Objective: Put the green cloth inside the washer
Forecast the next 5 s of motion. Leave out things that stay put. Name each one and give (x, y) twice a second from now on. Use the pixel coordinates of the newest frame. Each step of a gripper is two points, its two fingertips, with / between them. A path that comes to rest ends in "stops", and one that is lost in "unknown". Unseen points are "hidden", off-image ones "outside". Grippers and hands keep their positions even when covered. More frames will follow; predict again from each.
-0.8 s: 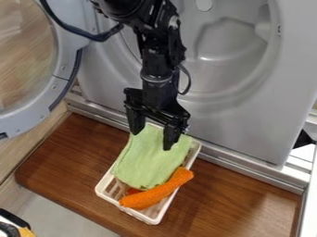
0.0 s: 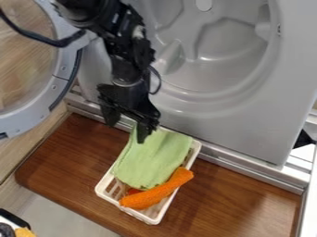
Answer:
green cloth: (151, 156) (151, 156) (151, 156) (153, 150) (168, 121) (182, 91) (191, 67) (197, 50) (194, 53) stops
black robot gripper: (110, 126)/(140, 143) (110, 136)/(139, 151) (114, 142)/(134, 152) (125, 139)/(133, 144) (143, 105)/(151, 109) (162, 71)/(169, 75) (171, 56)/(178, 59) (174, 50)/(183, 55) (165, 59)/(185, 72) (158, 72)/(187, 92) (155, 104)/(184, 123)

